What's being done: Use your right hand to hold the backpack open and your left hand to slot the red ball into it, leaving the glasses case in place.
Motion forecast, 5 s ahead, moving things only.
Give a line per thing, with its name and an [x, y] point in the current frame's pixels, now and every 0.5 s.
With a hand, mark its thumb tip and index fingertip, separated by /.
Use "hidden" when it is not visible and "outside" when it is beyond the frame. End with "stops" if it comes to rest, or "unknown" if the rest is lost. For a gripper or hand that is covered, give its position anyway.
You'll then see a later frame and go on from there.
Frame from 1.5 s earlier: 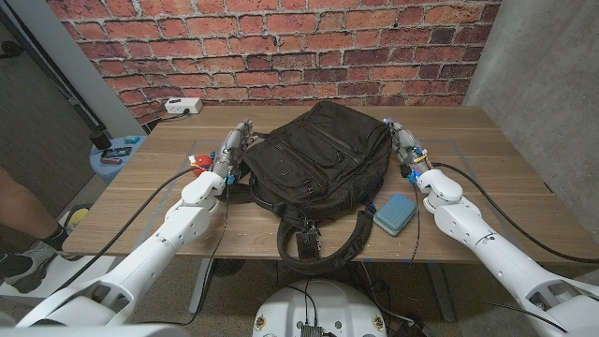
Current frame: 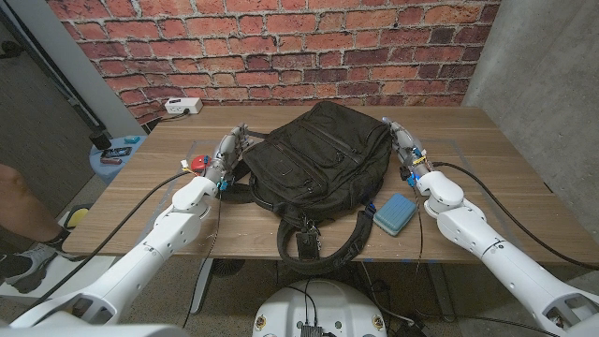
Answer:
left robot hand: [252, 141]/[245, 124] [250, 142]/[243, 125] [247, 143]/[240, 126] [243, 143]/[235, 127] [238, 144]/[230, 127] [237, 143]/[230, 127] [237, 143]/[231, 128] [237, 143]/[232, 128] [238, 143]/[233, 128] [236, 143]/[230, 128] [234, 143]/[227, 128]
right robot hand: [389, 133]/[384, 118] [389, 130]/[384, 115] [388, 126]/[384, 113] [387, 124]/[384, 111] [386, 122]/[383, 110] [379, 119]/[381, 110] [376, 121]/[380, 112] [373, 125]/[379, 114] [370, 128]/[378, 117] [363, 133]/[373, 119] [355, 139]/[366, 121]

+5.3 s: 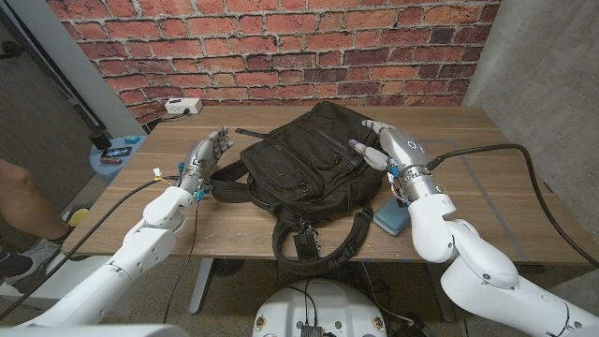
right robot hand: [350, 142]/[362, 123] [339, 151]/[351, 130] [328, 160]/[340, 138] [320, 170]/[332, 146] [316, 179]/[326, 153] [314, 188]/[323, 160] [309, 196]/[319, 168] [305, 203]/[314, 174] [302, 209]/[309, 179] stops

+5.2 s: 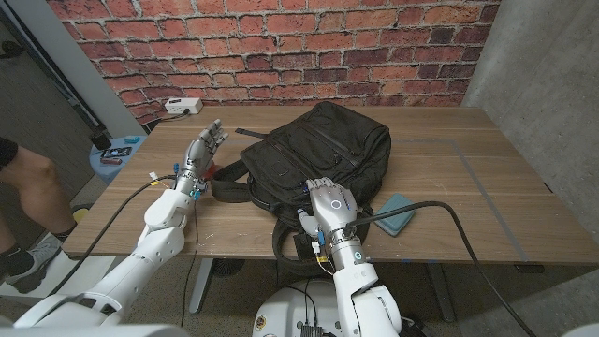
left robot hand: [226, 135]/[220, 120] [227, 136]/[220, 122] [228, 138]/[221, 123] [228, 139]/[221, 125] [228, 141]/[220, 127] [228, 142]/[220, 129] [229, 142]/[221, 129] [230, 143]/[222, 130] [231, 143]/[224, 130] stops
right robot hand: [299, 211]/[307, 183] [296, 211]/[303, 183] [292, 211]/[299, 183] [288, 211]/[295, 183] [284, 209]/[290, 184] [281, 207]/[286, 183] [280, 204]/[285, 183] [282, 202]/[286, 185] [284, 199]/[286, 186] [289, 198]/[291, 185] [294, 198]/[295, 184]

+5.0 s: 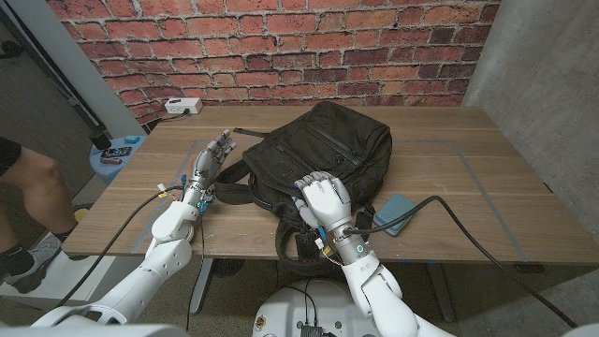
left robot hand: [235, 144]/[228, 130] [236, 144]/[229, 130] [237, 143]/[230, 129] [238, 142]/[231, 128] [239, 140]/[233, 124] [239, 138]/[233, 123] [233, 139]/[230, 123] [229, 139]/[229, 124] [222, 141]/[225, 128] [219, 140]/[221, 129] [221, 137]/[216, 127]
right robot hand: [294, 198]/[295, 184] [299, 194]/[298, 183] [299, 187]/[299, 177] [297, 180]/[296, 170] [297, 169]/[297, 161] [301, 161]/[301, 152] [305, 154]/[306, 144] [309, 147]/[309, 139] [311, 143]/[311, 134] [314, 139]/[314, 130] [317, 134]/[317, 125]

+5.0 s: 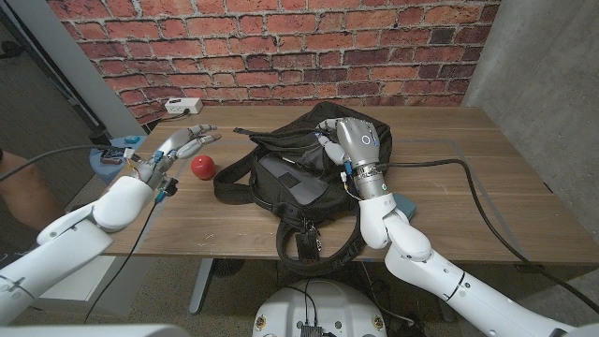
left robot hand: [221, 137]/[216, 127] [219, 141]/[212, 129] [216, 148]/[209, 132] [213, 153]/[205, 136] [211, 158]/[202, 140] [209, 160]/[199, 141] [210, 159]/[198, 144] [214, 160]/[202, 145] [218, 161]/[205, 146] [218, 162]/[205, 146] [214, 163]/[202, 147]
right robot hand: [317, 134]/[317, 125] [319, 129]/[320, 121] [319, 125]/[321, 118] [319, 125]/[321, 117] [319, 124]/[322, 117] [321, 124]/[324, 117] [323, 126]/[326, 119] [326, 127]/[329, 119] [329, 127]/[332, 120] stops

